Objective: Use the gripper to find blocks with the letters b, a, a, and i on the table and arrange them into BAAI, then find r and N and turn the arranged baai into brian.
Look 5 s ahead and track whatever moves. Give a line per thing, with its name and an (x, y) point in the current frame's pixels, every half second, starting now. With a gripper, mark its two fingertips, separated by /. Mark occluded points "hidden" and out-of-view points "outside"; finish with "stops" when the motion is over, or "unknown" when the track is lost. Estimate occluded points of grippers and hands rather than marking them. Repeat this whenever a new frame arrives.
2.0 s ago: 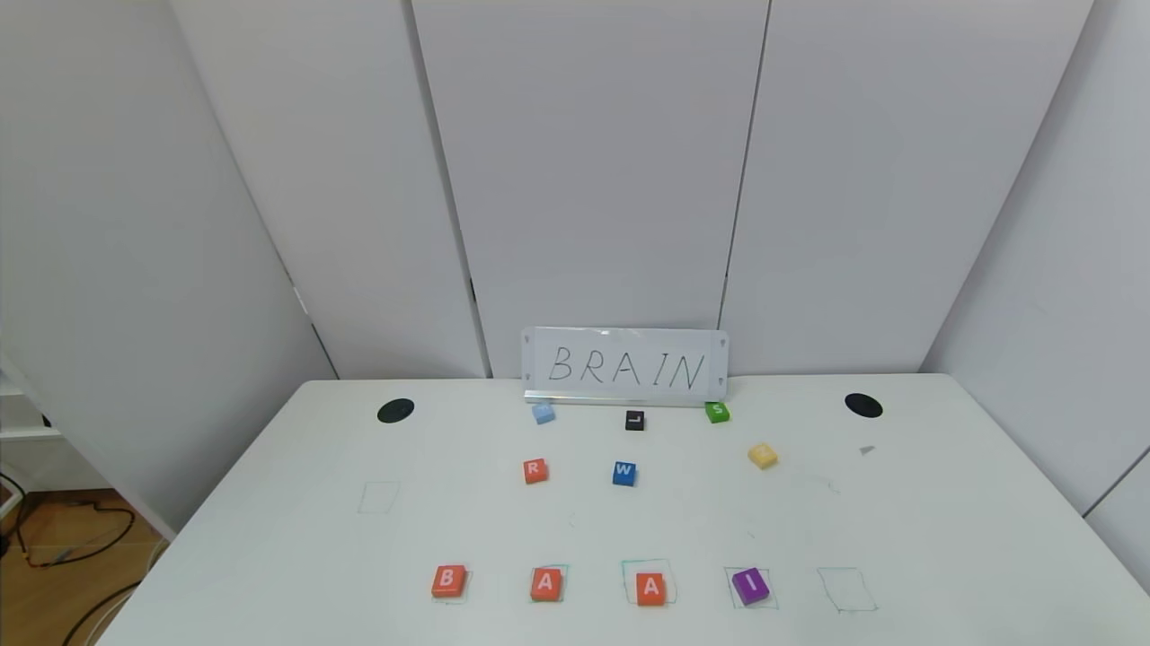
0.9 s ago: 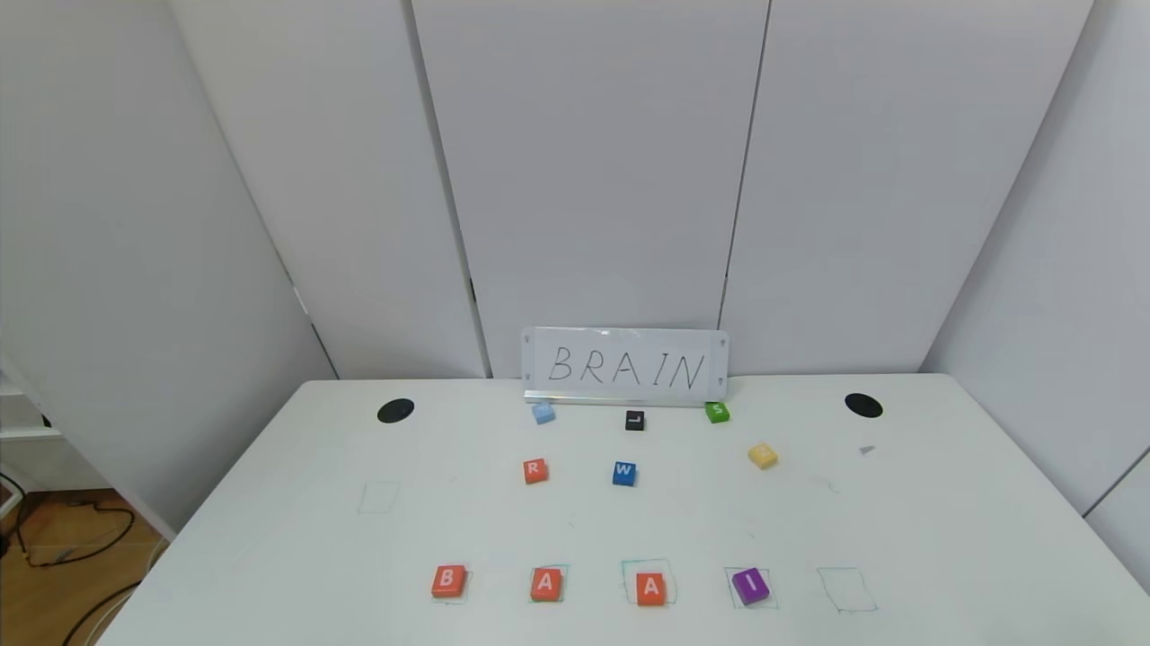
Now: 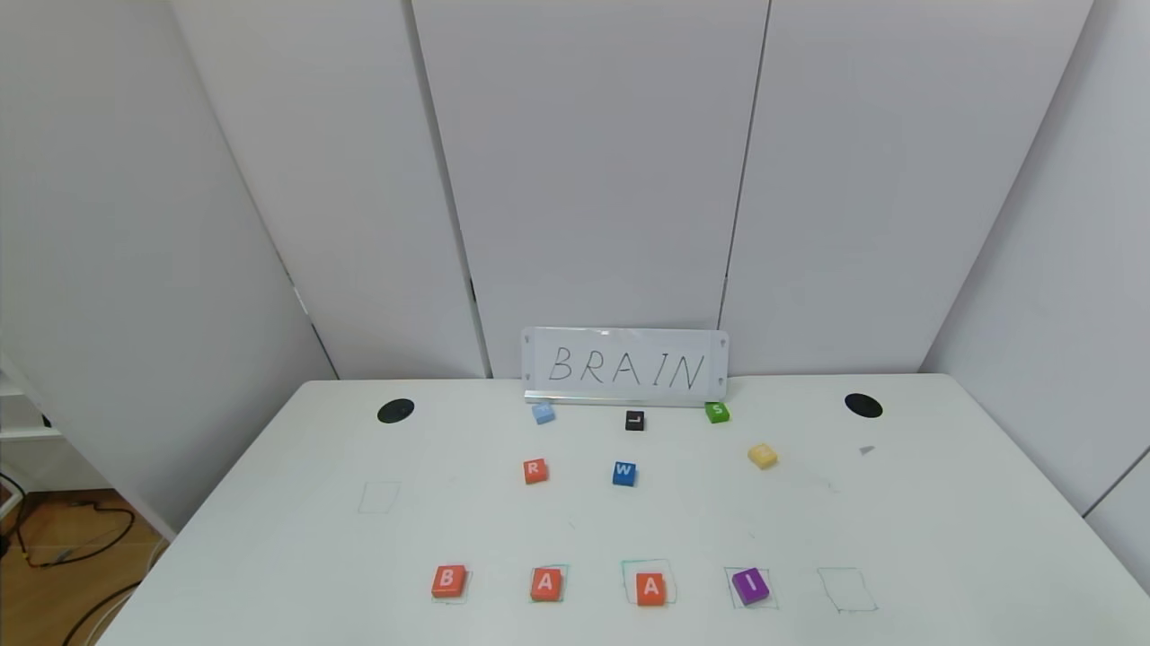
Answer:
robot's left gripper: outside outside/(24, 642) (5, 431)/(140, 428) (147, 416)/(270, 408) (197, 455)/(318, 439) (273, 463)/(396, 435) (391, 507)/(501, 482) (452, 535)/(548, 513) (473, 568)/(565, 555) (490, 587)/(579, 582) (497, 586)/(583, 586)
robot's right gripper: outside outside (1099, 474)/outside (1025, 398)/(1137, 384) (1009, 377)/(1118, 367) (1011, 386)/(1120, 374) (1015, 386)/(1125, 372) (1012, 389)/(1122, 374) (1005, 393)/(1114, 377) stops

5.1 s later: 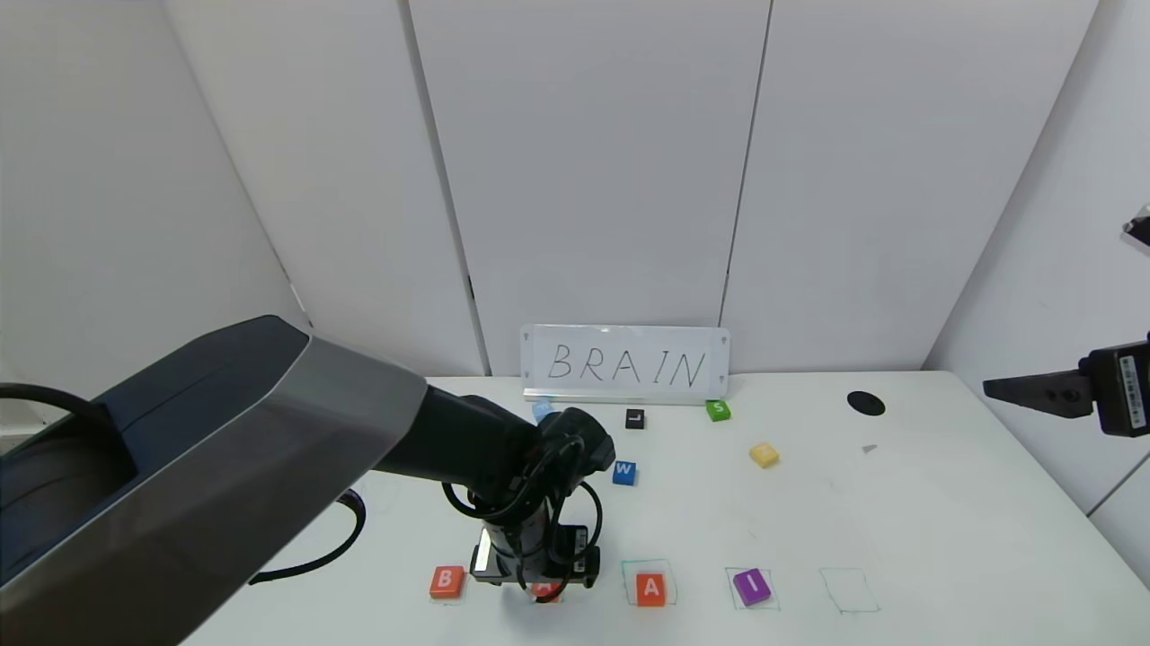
red block with letter A: (546, 585) (546, 585) (547, 585) (547, 580) (519, 563) (453, 521) (403, 492) (382, 479) (368, 483) (367, 488) (367, 493)
robot's left gripper: (500, 585)/(584, 586) (510, 588)/(575, 588) (535, 583)/(557, 583) (536, 583)/(558, 583) (512, 566)/(535, 565) (435, 516)/(459, 516) (386, 492)/(409, 490) (367, 481)/(388, 479) (354, 486)/(375, 484) (351, 491)/(371, 489) (353, 497)/(373, 495)
robot's right gripper: (1003, 395)/(1110, 378) (999, 397)/(1106, 380) (998, 397)/(1105, 380) (999, 398)/(1105, 381) (997, 401)/(1103, 383) (1000, 402)/(1106, 383) (1000, 405)/(1105, 384) (994, 410)/(1099, 388) (984, 420)/(1086, 395) (976, 427)/(1077, 401) (973, 429)/(1074, 403)

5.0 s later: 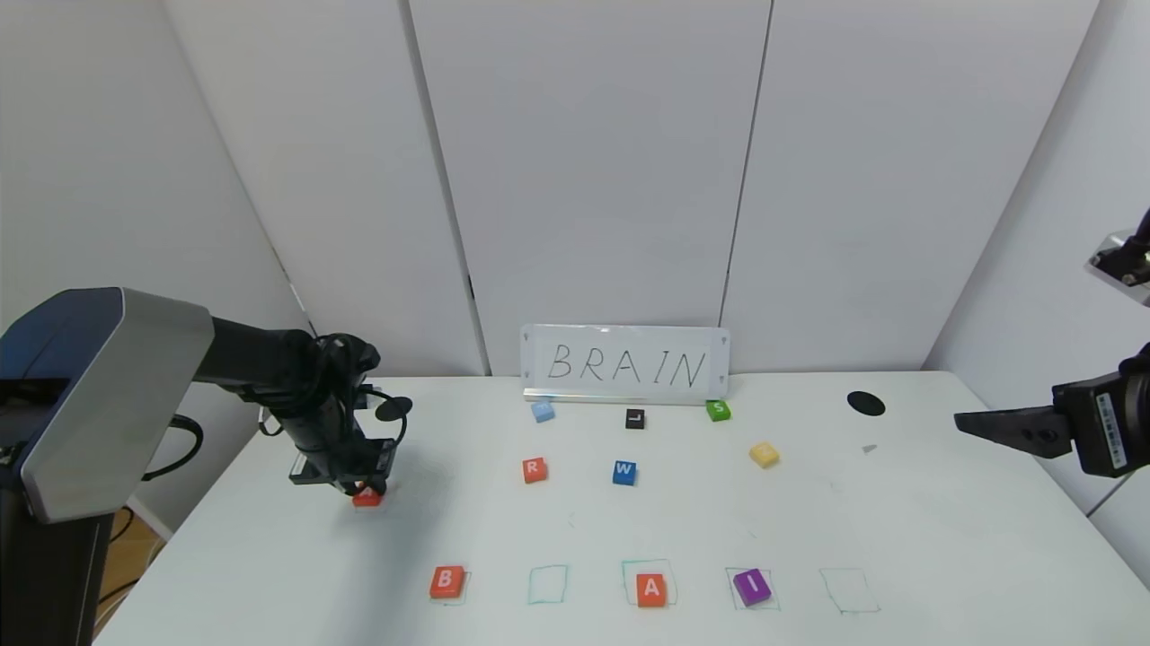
robot's left gripper: (353, 497)/(373, 495) (355, 501)/(375, 500) (359, 505)/(379, 503) (358, 502)/(378, 500) (359, 501)/(378, 499) (348, 501)/(393, 497) (346, 496)/(410, 489) (361, 473)/(435, 457) (407, 460)/(482, 439) (450, 454)/(522, 437) (478, 454)/(546, 439)
robot's right gripper: (973, 429)/(1074, 403) (967, 434)/(1066, 407) (964, 437)/(1062, 409) (962, 440)/(1059, 411) stops

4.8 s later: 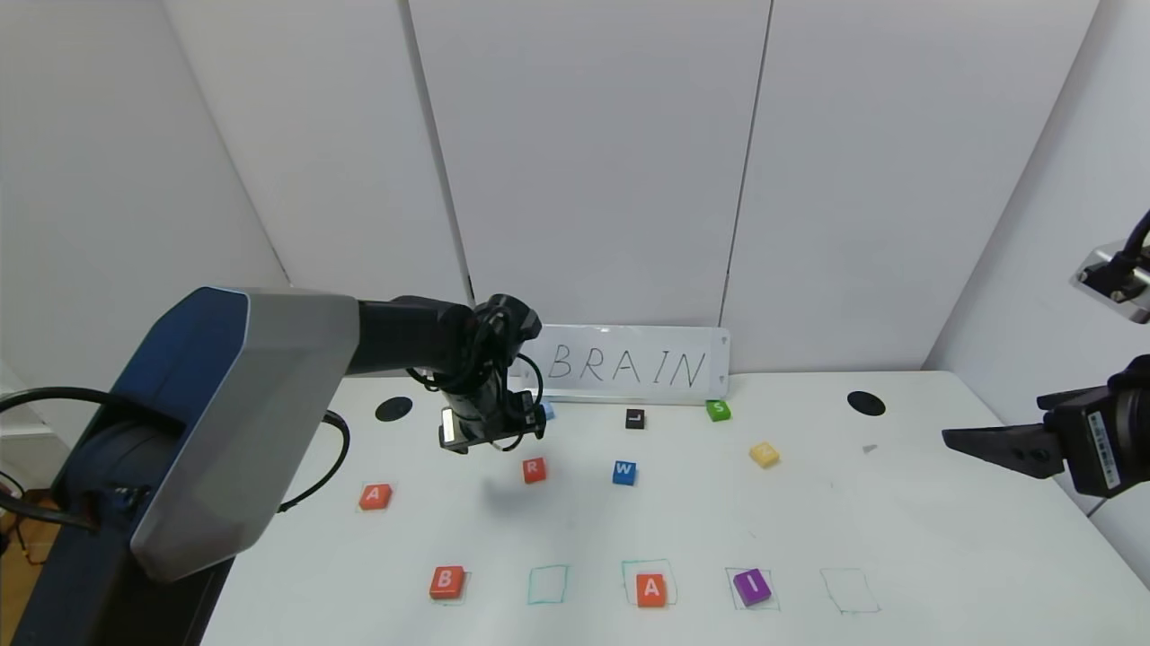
red block with letter R: (535, 470) (535, 470) (535, 470) (535, 470) (534, 472) (529, 474) (528, 474) (531, 484) (538, 511) (541, 542) (547, 566)
robot's left gripper: (468, 452)/(538, 435) (485, 459)/(551, 444) (491, 466)/(557, 450) (493, 470)/(558, 455) (511, 467)/(541, 460) (517, 466)/(534, 463) (517, 465)/(534, 461) (521, 476)/(540, 472) (527, 499)/(547, 497) (531, 534)/(552, 533) (534, 556)/(556, 556)
robot's right gripper: (961, 447)/(1057, 414) (956, 452)/(1052, 418) (951, 457)/(1047, 421) (951, 458)/(1047, 421) (949, 460)/(1044, 423) (947, 463)/(1042, 425) (946, 464)/(1040, 426) (942, 471)/(1038, 431) (937, 475)/(1032, 435) (929, 484)/(1022, 441) (929, 486)/(1022, 442)

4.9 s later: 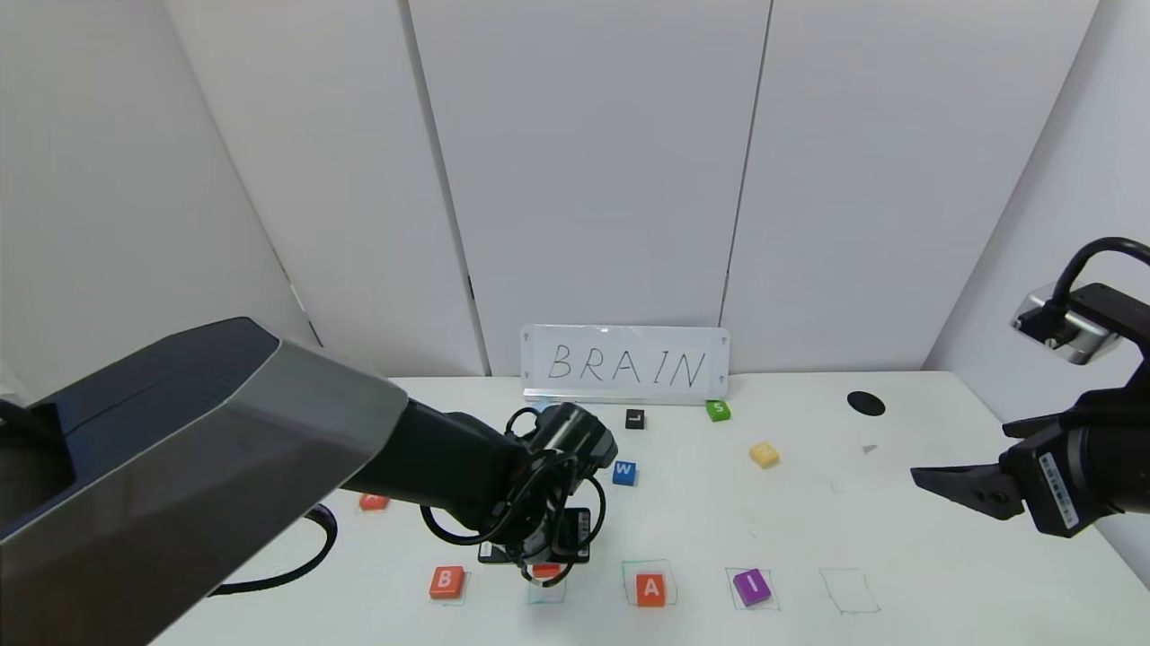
robot's left gripper: (536, 551)/(558, 551) (539, 558)/(560, 559) (535, 566)/(556, 567) (539, 572)/(560, 574) (538, 576)/(559, 577) (521, 567)/(579, 571) (506, 528)/(583, 534) (459, 465)/(549, 484) (415, 424)/(510, 440) (369, 390)/(463, 400) (348, 388)/(441, 403)
robot's right gripper: (929, 485)/(1021, 442) (928, 489)/(1020, 444) (924, 493)/(1015, 448) (923, 493)/(1014, 448) (923, 494)/(1014, 448) (924, 494)/(1014, 449) (920, 495)/(1010, 450) (910, 496)/(999, 452) (907, 493)/(998, 454) (894, 447)/(987, 422) (862, 420)/(952, 403)

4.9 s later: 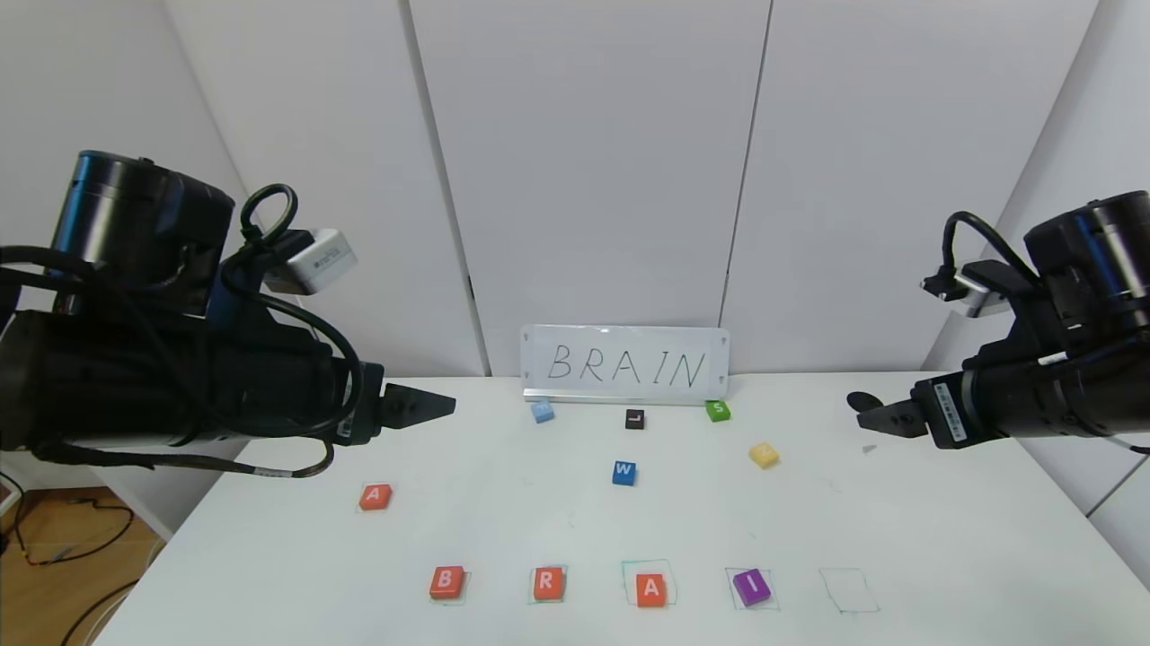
yellow letter block: (764, 456) (764, 456) (764, 456) (764, 456) (764, 456) (764, 456) (764, 456) (765, 457) (765, 458) (783, 456) (819, 454)
robot's left gripper: (356, 390)/(447, 405) (345, 392)/(438, 412) (346, 398)/(438, 421) stops
robot's right gripper: (869, 427)/(959, 408) (832, 408)/(916, 395) (796, 407)/(870, 390) (771, 420)/(833, 397) (746, 441)/(799, 417) (737, 455)/(788, 435) (736, 465)/(787, 445) (748, 463)/(776, 451) (756, 461)/(770, 455) (757, 456)/(772, 450) (809, 460)/(823, 451)

